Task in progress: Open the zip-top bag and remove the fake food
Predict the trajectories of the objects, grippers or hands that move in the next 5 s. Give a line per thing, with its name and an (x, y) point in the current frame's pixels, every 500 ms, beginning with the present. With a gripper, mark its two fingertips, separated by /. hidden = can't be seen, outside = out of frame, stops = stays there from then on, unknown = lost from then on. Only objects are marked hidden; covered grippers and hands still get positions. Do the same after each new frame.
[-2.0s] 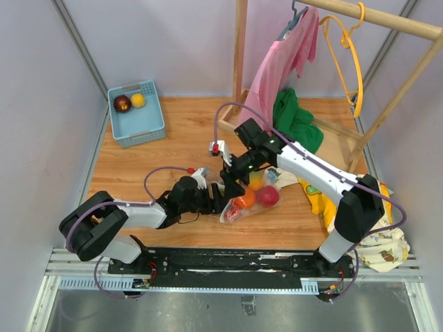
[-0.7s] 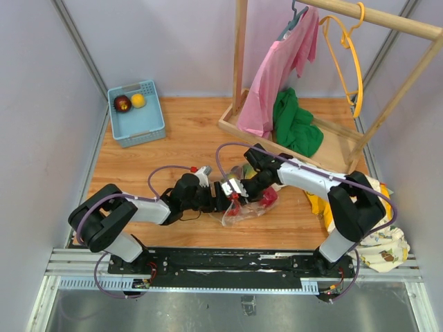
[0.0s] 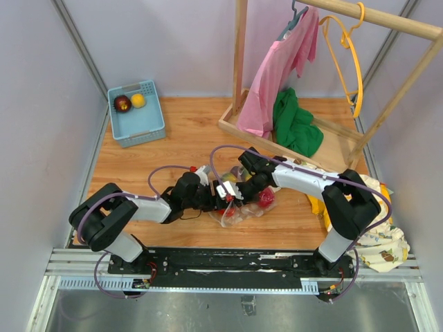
small red tomato: (226, 210) (220, 209) (214, 208) (205, 204) (196, 194) (183, 178) (170, 162) (157, 147) (146, 134) (138, 126) hidden
robot's left gripper: (224, 206)/(234, 204) (219, 206)/(229, 205) (210, 204)/(222, 205) (200, 200)/(214, 201) (190, 188)/(205, 189) (179, 170)/(195, 170) (163, 154)/(178, 153) (149, 142)/(164, 140) (134, 130)/(148, 126) (125, 121)/(139, 116) (121, 118)/(134, 114)
robot's right gripper: (237, 207)/(237, 206) (240, 203)/(240, 203) (242, 204)/(241, 202) (242, 206)/(240, 202) (240, 207)/(238, 202) (239, 205)/(237, 199) (241, 199)/(238, 194) (240, 192)/(238, 187) (238, 187)/(237, 182) (234, 184)/(234, 179) (233, 184)/(233, 180)

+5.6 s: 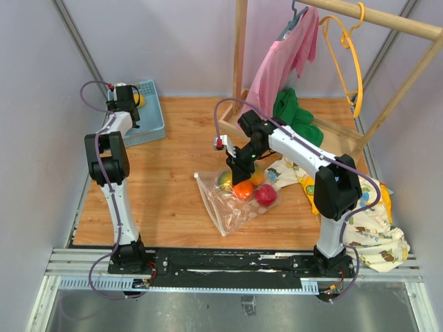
robot's left gripper: (116, 121)/(129, 118) (114, 121)/(127, 117) (110, 117)/(127, 110) (109, 114)/(127, 106) (120, 109)/(139, 99) (151, 137)/(165, 129) (162, 176)/(173, 168) (166, 193)/(176, 183) (177, 196)/(181, 191) (187, 198)/(189, 193) (195, 199)/(198, 194)
robot's right gripper: (233, 184)/(233, 180) (233, 184)/(233, 180) (233, 184)/(233, 180) (234, 184)/(233, 180) (231, 182)/(231, 178) (231, 178)/(231, 172) (210, 203)/(214, 189) (206, 205)/(215, 190) (209, 198)/(213, 192) (211, 194)/(212, 193) (213, 191)/(213, 190)

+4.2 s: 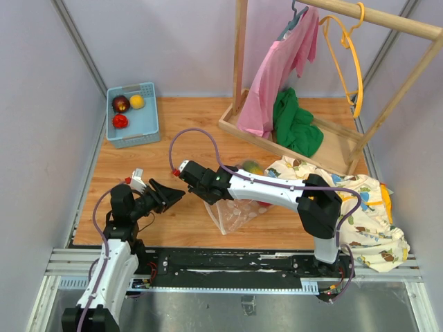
robot's left gripper: (181, 196)/(184, 192) (190, 198)/(192, 194) (198, 200)/(201, 195) (209, 195)/(212, 191) (214, 195)/(219, 188) (217, 193)/(222, 186) (217, 190)/(224, 182) stops
robot's right gripper: (210, 196)/(212, 193) (212, 193)/(212, 193) (213, 189)/(214, 188) (213, 187)/(213, 187) (213, 188)/(214, 187) (212, 189)/(213, 189) (211, 205)/(217, 183) (225, 181)/(230, 162) (236, 168)/(240, 157) (235, 170)/(238, 165) (233, 177)/(235, 174)

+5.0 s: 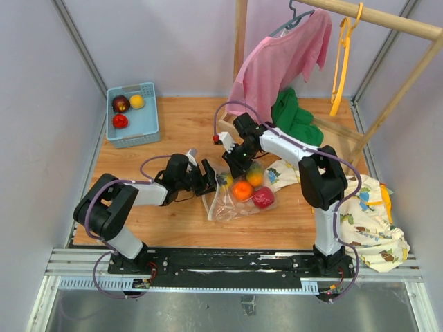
clear zip-top bag: (237, 193) (235, 192) (235, 192) (235, 192) (233, 194) (231, 197) (229, 199) stops
green-yellow citrus fruit: (224, 181) (219, 182) (216, 183) (214, 185) (210, 187) (206, 189) (204, 193) stops
fake orange: (242, 191) (239, 193) (238, 194) (238, 195) (236, 198) (233, 202) (231, 204) stops
crimson apple: (262, 198) (259, 201) (258, 202) (259, 201) (258, 202) (256, 205) (254, 206) (251, 208) stops
green-orange mango: (254, 176) (252, 179) (252, 180) (251, 179) (250, 182) (248, 186) (245, 188) stops
yellow hanger: (343, 59) (342, 58) (339, 57) (337, 56) (336, 55) (336, 54) stops
robot's left gripper: (216, 189)/(226, 182) (212, 187)/(226, 180) (215, 184)/(225, 179) (211, 188)/(223, 182) (206, 190)/(218, 185) (205, 193)/(215, 185) (201, 199)/(211, 191) (198, 199)/(211, 191) (199, 198)/(211, 190) (202, 196)/(214, 188) (201, 200)/(214, 192)
robot's right gripper: (233, 178)/(235, 174) (230, 183)/(232, 180) (229, 184)/(231, 181) (234, 181)/(235, 179) (235, 181)/(237, 179) (235, 183)/(236, 181) (232, 185)/(234, 182) (231, 187)/(232, 183) (226, 185)/(228, 180) (221, 194)/(222, 190) (221, 197)/(223, 193)

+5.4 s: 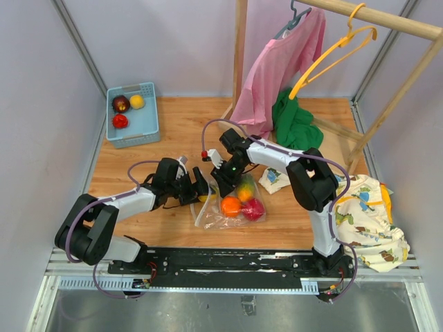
clear zip-top bag: (228, 202) (226, 202) (224, 202) (221, 201) stops
green-yellow citrus fruit: (206, 194) (204, 191) (202, 186) (199, 181) (192, 174) (183, 163) (162, 135) (145, 117) (140, 115) (135, 112) (132, 112)
fake orange: (230, 206) (228, 206) (225, 208) (222, 209) stops
crimson apple: (253, 210) (250, 210) (247, 211) (244, 213) stops
robot's left gripper: (200, 200)/(215, 192) (200, 197)/(213, 190) (198, 193)/(211, 187) (194, 189)/(205, 182) (191, 187)/(200, 178) (179, 171)/(189, 163) (158, 144)/(168, 135) (139, 124)/(151, 116) (131, 122)/(145, 113) (127, 119)/(141, 111) (123, 120)/(137, 112)
robot's right gripper: (222, 197)/(223, 192) (222, 197)/(224, 192) (223, 196)/(225, 191) (224, 195)/(226, 191) (225, 195)/(227, 190) (224, 193)/(226, 187) (222, 190)/(223, 183) (221, 191)/(222, 183) (222, 181)/(222, 174) (224, 171)/(225, 164) (226, 167)/(227, 161)

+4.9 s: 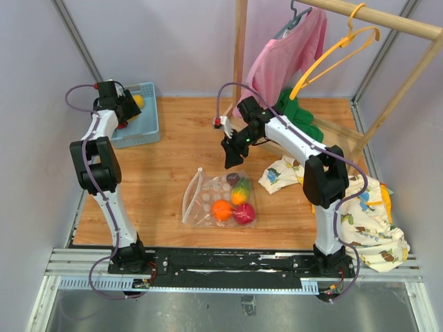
green-yellow citrus fruit: (132, 112) hidden hidden hidden (138, 121) stops
fake orange: (221, 210) (221, 210) (221, 210) (221, 210) (221, 210) (221, 210) (221, 210) (221, 210) (221, 210) (224, 206) (229, 203)
crimson apple: (244, 214) (244, 214) (244, 214) (244, 214) (244, 214) (244, 214) (244, 214) (244, 214) (244, 214) (246, 206) (250, 197)
green-orange mango: (240, 192) (240, 192) (240, 192) (240, 192) (240, 192) (240, 192) (240, 192) hidden hidden (238, 179) (238, 176)
pink shirt on grey hanger: (280, 66) (281, 66) (281, 66) (281, 66) (281, 66) (281, 66) (279, 72) (277, 75) stops
robot's left gripper: (123, 119)/(138, 112) (127, 116)/(142, 110) (129, 110)/(145, 108) (126, 114)/(145, 112) (125, 115)/(145, 112) (125, 93)/(147, 88) (149, 116)/(165, 109) (160, 142)/(171, 137) (184, 189)/(194, 184) (197, 202)/(198, 201) (213, 208)/(213, 208)
robot's right gripper: (226, 168)/(227, 161) (226, 166)/(228, 160) (226, 166)/(228, 160) (225, 166)/(228, 160) (225, 166)/(227, 159) (227, 165)/(229, 157) (234, 176)/(231, 163) (239, 205)/(231, 190) (234, 221)/(227, 207) (233, 209)/(230, 201) (240, 194)/(240, 192)

